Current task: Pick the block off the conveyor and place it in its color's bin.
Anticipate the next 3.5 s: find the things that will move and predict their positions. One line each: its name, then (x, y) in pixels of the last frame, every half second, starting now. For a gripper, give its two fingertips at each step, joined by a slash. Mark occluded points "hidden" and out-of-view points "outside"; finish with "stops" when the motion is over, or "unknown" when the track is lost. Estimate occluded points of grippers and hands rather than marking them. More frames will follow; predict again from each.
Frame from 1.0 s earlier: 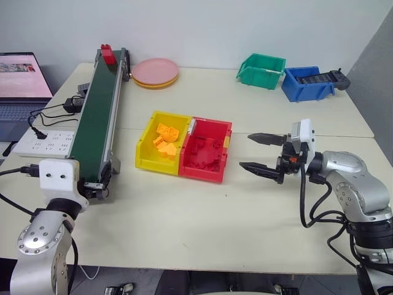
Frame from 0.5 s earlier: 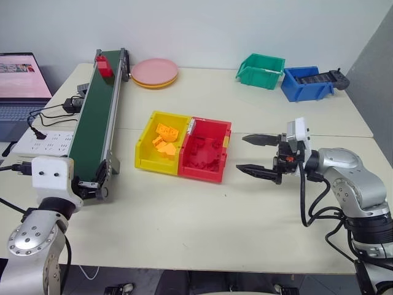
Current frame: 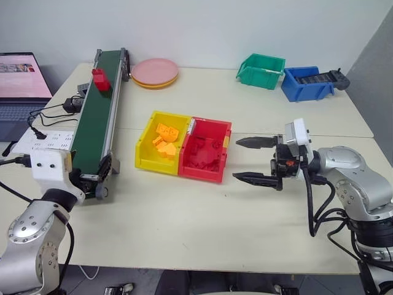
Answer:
red toy block: (101, 80) (96, 98) (91, 117) (88, 138) (86, 159) (113, 157) (155, 153) (196, 149)
left gripper: (75, 151)/(111, 154) (70, 150)/(105, 153) (66, 148)/(101, 151) (71, 151)/(103, 154) (77, 155)/(105, 157) (107, 146)/(132, 151) (151, 136)/(176, 146) (194, 125)/(219, 141)
right gripper: (236, 143)/(233, 175) (234, 145)/(231, 177) (233, 147)/(230, 179) (234, 147)/(231, 179) (235, 146)/(231, 178) (241, 146)/(236, 178) (250, 147)/(243, 179) (259, 148)/(250, 179)

